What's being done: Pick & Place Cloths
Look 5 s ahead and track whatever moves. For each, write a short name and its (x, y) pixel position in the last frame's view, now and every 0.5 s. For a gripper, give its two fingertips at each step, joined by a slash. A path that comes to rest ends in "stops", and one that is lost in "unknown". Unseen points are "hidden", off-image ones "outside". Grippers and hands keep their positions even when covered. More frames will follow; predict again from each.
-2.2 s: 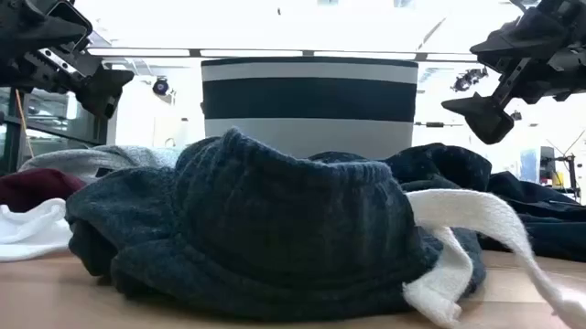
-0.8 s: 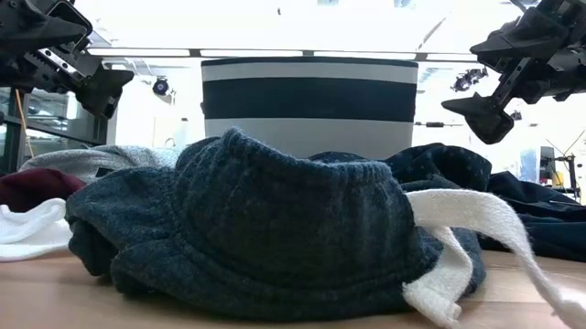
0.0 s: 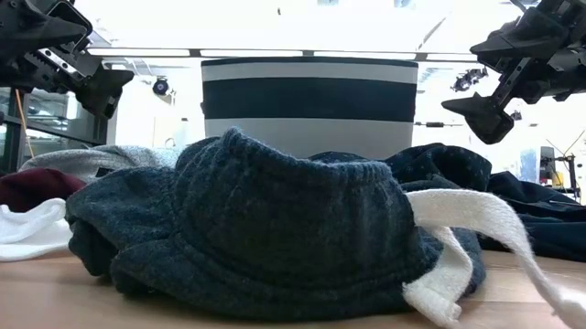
light grey garment: (110, 174) (110, 174) (110, 174) (110, 174) (110, 173) (111, 173) (113, 172) (113, 172) (108, 169) (103, 166) (141, 114)
robot's left gripper: (127, 78)/(77, 35) (131, 83)/(89, 39) (135, 79)/(103, 37) (150, 107)/(132, 86) (146, 151)/(152, 142) (141, 191)/(160, 188) (133, 220)/(155, 223) (130, 223)/(150, 224) (136, 224)/(143, 224) (139, 203)/(144, 202) (164, 115)/(166, 109)

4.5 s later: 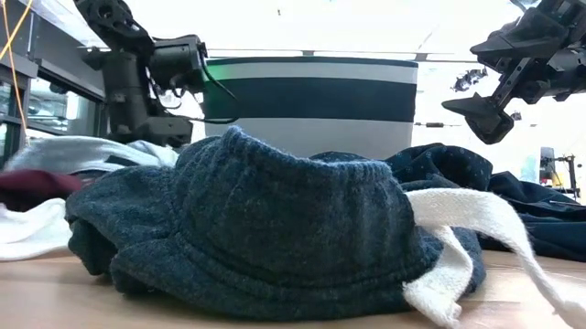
light grey garment: (103, 166) (141, 114) (180, 61) (222, 23) (255, 16) (292, 21) (327, 25) (323, 25) (312, 16) (300, 33) (288, 57)
robot's left gripper: (139, 203)/(144, 202) (164, 115)/(166, 109) outside outside outside outside outside outside outside outside (291, 51)/(292, 46)

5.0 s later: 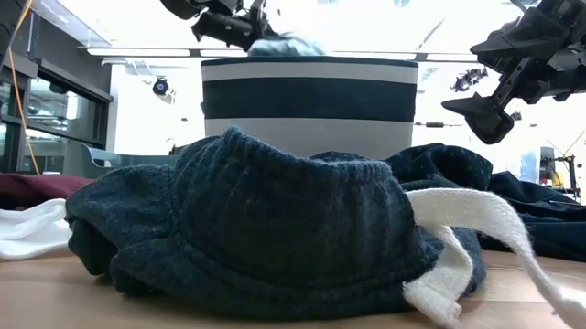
navy dotted garment: (394, 180) (394, 180) (394, 180) (394, 180) (394, 180) (394, 180) (394, 180) (394, 180) (394, 180) (377, 175) (375, 175)
robot's left gripper: (291, 51)/(292, 46) (294, 75)/(296, 72) (290, 94)/(294, 91) (279, 77)/(285, 70) (273, 45)/(262, 23) (305, 57)/(292, 37) (321, 120)/(311, 107) (312, 152)/(327, 138) (295, 164)/(322, 160) (269, 181)/(305, 181) (261, 209)/(307, 205)
robot's right gripper: (470, 53)/(443, 103) (470, 53)/(443, 103) (470, 53)/(443, 103) (470, 53)/(443, 103) (470, 53)/(443, 104) (470, 54)/(443, 104) (469, 59)/(443, 109) (469, 65)/(444, 114) stops

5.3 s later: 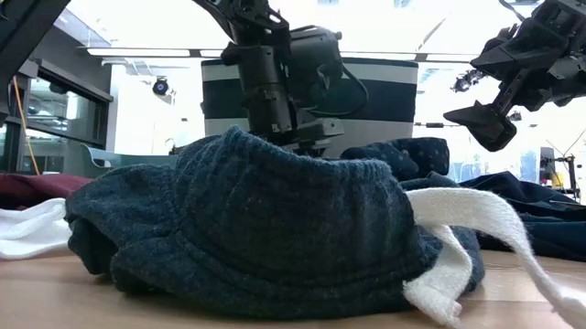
navy dotted garment: (372, 175) (365, 170) (359, 160) (342, 121) (348, 78) (313, 48) (320, 20) (310, 27) (300, 33) (291, 38) hidden
robot's left gripper: (261, 212)/(302, 208) (274, 214)/(286, 212) (295, 185)/(299, 183) (328, 52)/(331, 48) outside outside outside outside outside outside (293, 32)/(294, 30)

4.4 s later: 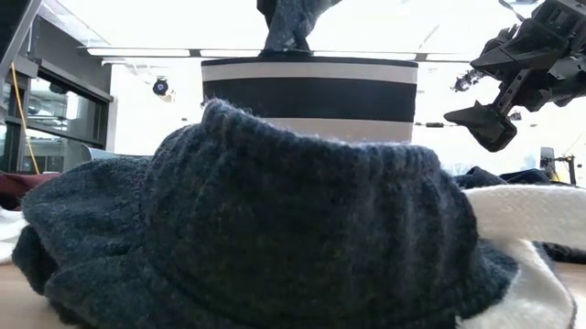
robot's left gripper: outside (293, 19)/(294, 18) (295, 67)/(296, 66) (297, 90)/(299, 89) (291, 91)/(305, 78) (283, 68)/(299, 52) (275, 46)/(292, 27) (273, 15)/outside outside outside outside
robot's right gripper: (470, 67)/(445, 116) (470, 67)/(445, 116) (470, 67)/(445, 116) (470, 67)/(445, 116) (470, 67)/(445, 116) (470, 67)/(445, 116) (470, 67)/(445, 116) (470, 67)/(445, 116) (470, 67)/(445, 116) (467, 63)/(449, 118) (475, 43)/(453, 100)

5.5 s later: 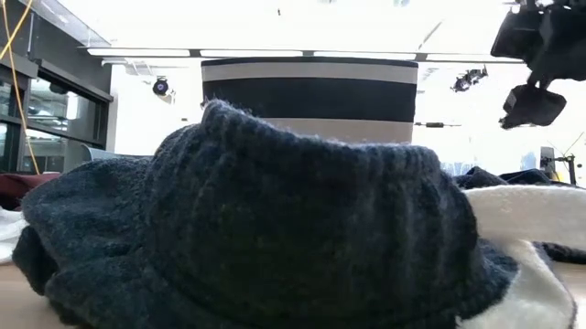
black Puma underwear: (536, 216) (536, 216) (536, 216) (536, 217) (536, 218) (537, 218) (537, 192) (528, 128) (473, 78) (444, 52) (468, 69)
robot's left gripper: outside outside outside outside outside outside outside outside (152, 4)/outside stops
robot's right gripper: (531, 85)/(508, 128) (566, 142)/(516, 169) (532, 188)/(492, 200) (533, 209)/(485, 214) (530, 218)/(480, 213) (554, 228)/(539, 229) (561, 179)/(560, 179) (524, 64)/(524, 64) outside outside (471, 0)/(472, 0)

